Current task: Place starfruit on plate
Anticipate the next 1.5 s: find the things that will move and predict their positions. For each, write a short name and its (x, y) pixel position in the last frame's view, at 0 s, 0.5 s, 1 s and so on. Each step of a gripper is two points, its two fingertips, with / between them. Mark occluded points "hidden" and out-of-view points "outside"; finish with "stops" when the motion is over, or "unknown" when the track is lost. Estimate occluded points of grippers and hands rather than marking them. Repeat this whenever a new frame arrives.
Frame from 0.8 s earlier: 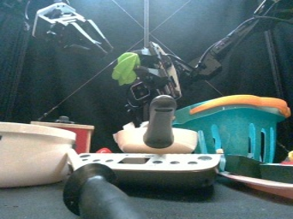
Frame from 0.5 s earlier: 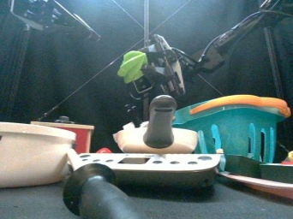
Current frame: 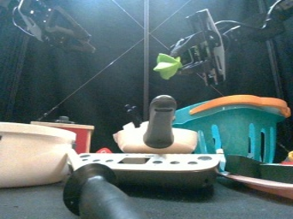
green starfruit: (168, 66) (200, 64) hidden hidden
left gripper: (91, 37)/(95, 51) (93, 44)/(92, 62) (92, 47)/(91, 65) (91, 50)/(90, 68)
right gripper: (170, 57)/(174, 73) (203, 58)/(208, 74) outside outside

